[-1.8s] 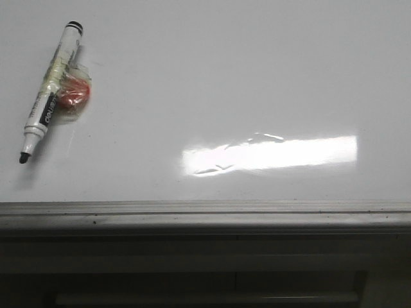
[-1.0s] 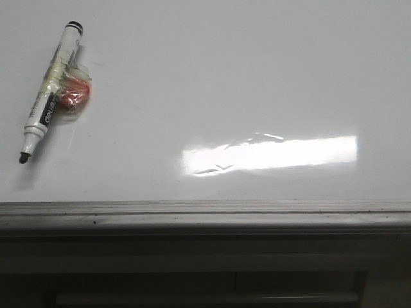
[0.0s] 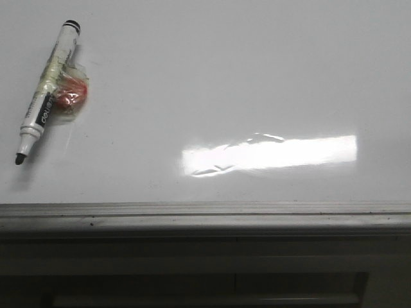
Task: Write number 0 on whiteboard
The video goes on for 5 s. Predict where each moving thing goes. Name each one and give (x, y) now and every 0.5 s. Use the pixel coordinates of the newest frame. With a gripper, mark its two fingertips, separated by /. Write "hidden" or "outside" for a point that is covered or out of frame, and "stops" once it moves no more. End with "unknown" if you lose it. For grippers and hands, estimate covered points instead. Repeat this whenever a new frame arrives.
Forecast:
white marker with taped red magnet: (52, 90) (61, 89) (59, 90) (58, 89) (92, 79) (178, 58) (224, 52) (234, 48) (225, 40) (254, 28) (350, 8)
left gripper: outside outside (12, 58)/(0, 87) (38, 110)/(10, 122) (70, 129)/(49, 122) (120, 131)/(123, 101) (138, 134)/(150, 97) (138, 133)/(152, 94) (127, 122)/(141, 84) outside outside
right gripper: outside outside outside outside outside outside outside (247, 18)/(267, 17) (215, 27)/(240, 22) (249, 13)/(271, 11) outside

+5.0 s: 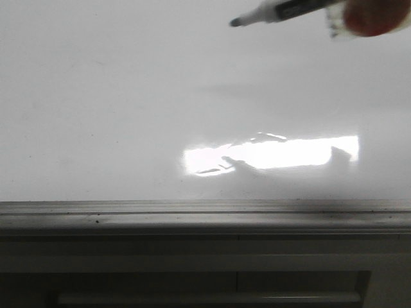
white marker with taped red magnet: (350, 8) (356, 5) (346, 4) (340, 9) (339, 23) (333, 55) (334, 40) (336, 26) (338, 14) hidden hidden
right gripper: outside outside outside outside (335, 6)/(348, 8) (315, 38)/(333, 40) (322, 25)/(338, 26) (328, 11)/(343, 12) (334, 0)/(347, 1) outside outside

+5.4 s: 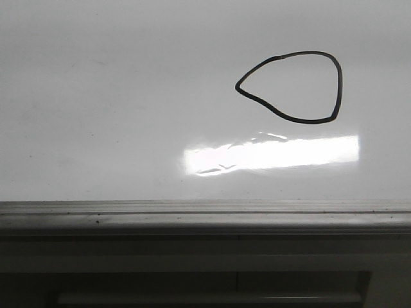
white marker with taped red magnet: hidden hidden hidden hidden hidden (95, 45) (98, 38) (102, 30) (120, 70) (125, 80) (125, 80)
left gripper: outside outside outside (36, 27)/(20, 23) (74, 59)/(54, 61) (112, 92)/(88, 99) (123, 90)/(100, 99) (127, 81)/(106, 92) (144, 76)/(114, 89) outside outside

